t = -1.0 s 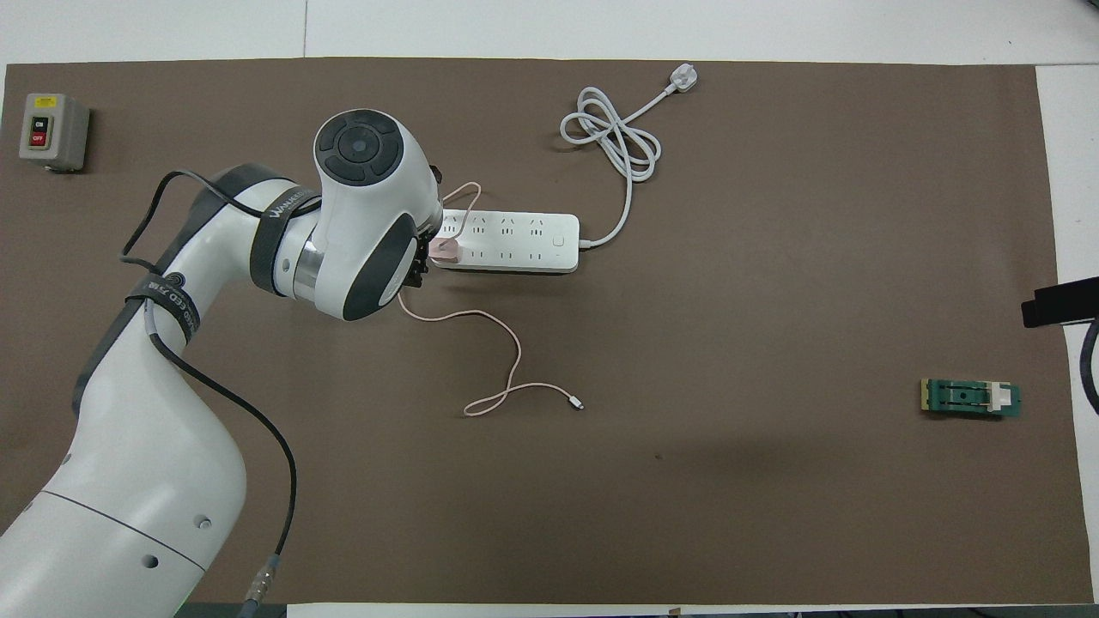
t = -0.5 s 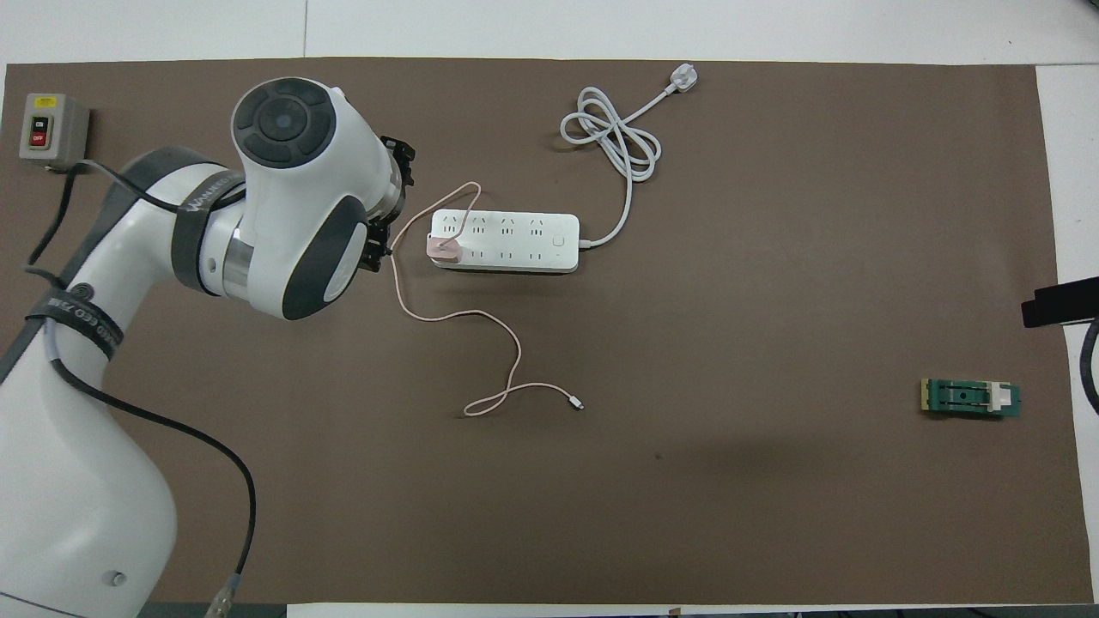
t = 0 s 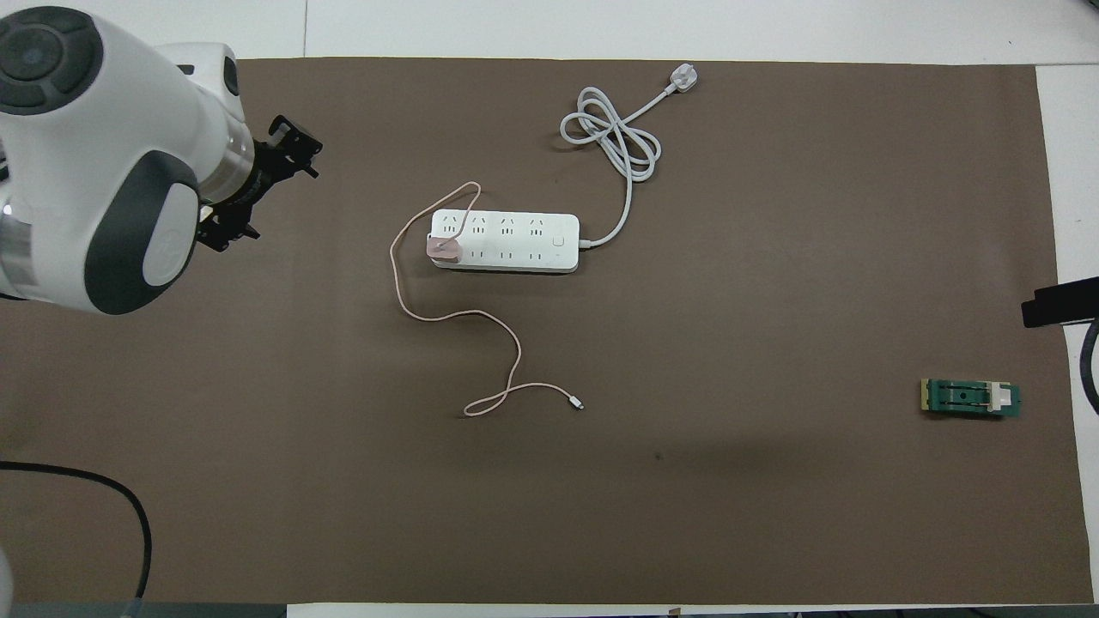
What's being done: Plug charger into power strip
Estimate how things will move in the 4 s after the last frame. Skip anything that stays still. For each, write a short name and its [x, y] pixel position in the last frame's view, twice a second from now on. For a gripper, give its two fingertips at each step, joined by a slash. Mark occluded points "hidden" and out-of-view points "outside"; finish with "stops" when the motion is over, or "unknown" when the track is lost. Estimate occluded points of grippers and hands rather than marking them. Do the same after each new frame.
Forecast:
robot's left gripper: [304, 172]/[251, 228] [216, 194]/[136, 231] [99, 253]/[1, 282] [92, 261]/outside [73, 274]/outside [90, 273]/outside [109, 266]/[13, 279] [118, 268]/[22, 278] [118, 273]/[22, 280]

